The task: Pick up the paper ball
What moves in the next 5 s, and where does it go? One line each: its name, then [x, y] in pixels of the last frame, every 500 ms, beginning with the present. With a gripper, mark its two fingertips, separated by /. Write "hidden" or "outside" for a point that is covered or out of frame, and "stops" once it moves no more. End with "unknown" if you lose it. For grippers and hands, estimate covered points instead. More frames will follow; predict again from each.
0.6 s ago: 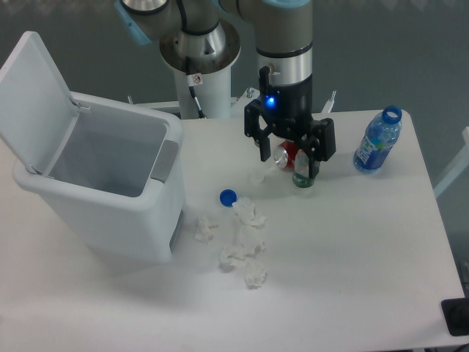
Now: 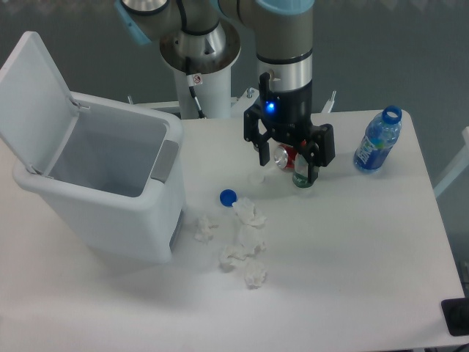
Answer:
white crumpled paper ball: [255, 275] [255, 275] [255, 275] [255, 275] [255, 275] [255, 275] [255, 275] [255, 275] [255, 276] [256, 279] [266, 275]
gripper: [303, 181]/[262, 165] [292, 201]/[253, 182] [292, 222]/[253, 203] [296, 247]/[259, 228] [292, 269]/[256, 249] [287, 280]/[253, 258] [278, 286]/[245, 263] [275, 286]/[244, 264] [266, 284]/[247, 270] [260, 280]/[253, 275] [260, 276]/[258, 275]

